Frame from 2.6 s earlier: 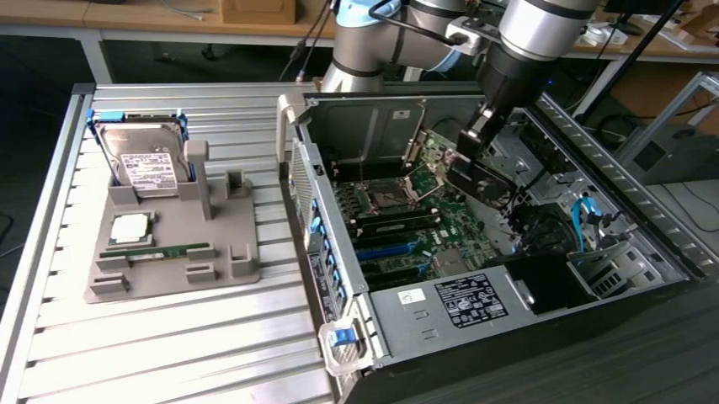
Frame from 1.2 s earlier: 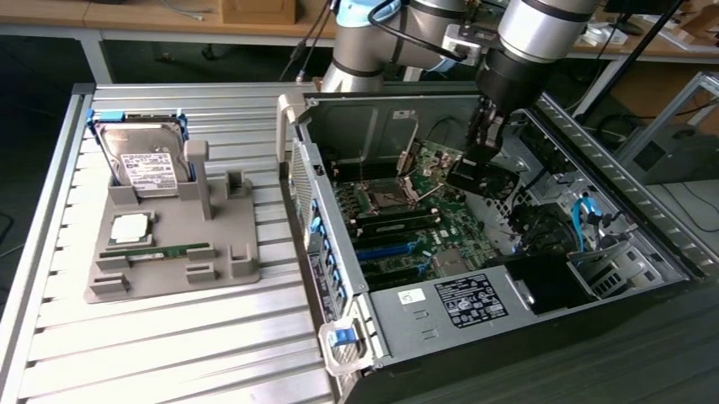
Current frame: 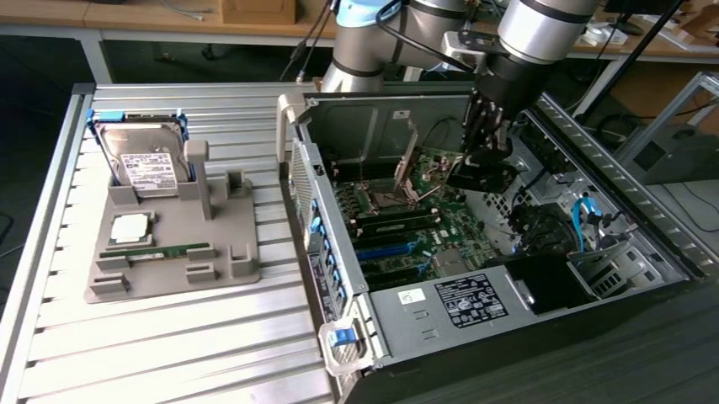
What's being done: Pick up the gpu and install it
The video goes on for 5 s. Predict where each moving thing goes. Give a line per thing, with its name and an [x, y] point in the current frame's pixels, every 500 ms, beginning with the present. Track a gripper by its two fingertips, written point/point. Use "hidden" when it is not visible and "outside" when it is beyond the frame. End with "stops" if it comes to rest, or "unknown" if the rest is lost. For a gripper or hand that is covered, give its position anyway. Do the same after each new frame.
graphics card: [458, 171] [458, 171] [457, 171] [456, 171] [457, 172] [458, 174] [455, 176] [453, 177] [450, 179] stops
gripper: [460, 163]/[462, 171] [459, 163]/[462, 171] [459, 163]/[462, 172] [458, 163]/[462, 172] [460, 165]/[464, 174] [460, 168]/[465, 177] [458, 169]/[463, 178] [455, 170]/[460, 179] [452, 171]/[456, 180] stops

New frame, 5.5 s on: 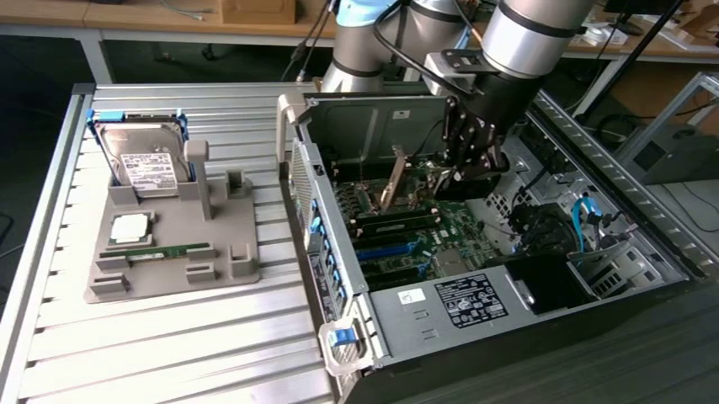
graphics card: [443, 182] [441, 184] [439, 186] [437, 188] [436, 190] [434, 192] [432, 193] [430, 195] [425, 199] [420, 202] [415, 205]
gripper: [445, 176]/[449, 185] [442, 179]/[447, 189] [441, 182]/[445, 192] [440, 184]/[445, 193] [439, 186]/[443, 195] [437, 187]/[442, 197] [436, 189]/[441, 198] [434, 191]/[438, 201] [430, 193]/[434, 203] [422, 196]/[426, 205] [417, 199]/[421, 209]

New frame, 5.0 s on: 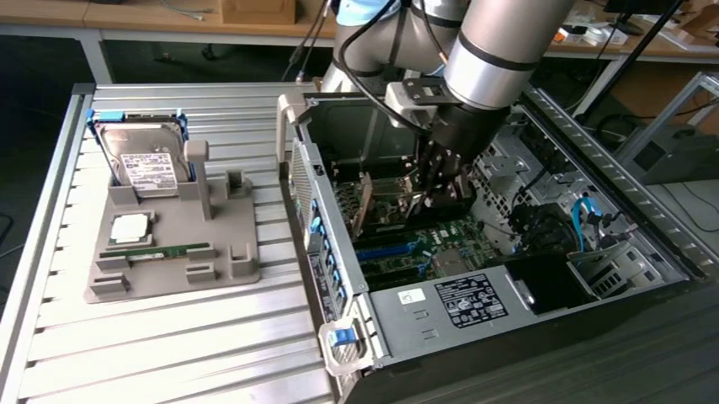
graphics card: [415, 205] [410, 209] [406, 213] [403, 217] [400, 220] [397, 224] [393, 228] stops
gripper: [417, 199]/[421, 209] [413, 204]/[417, 214] [409, 208]/[413, 218] [407, 212]/[411, 222] [402, 216]/[405, 226] [397, 219]/[400, 229] [395, 224]/[398, 234] [392, 226]/[396, 237] stops

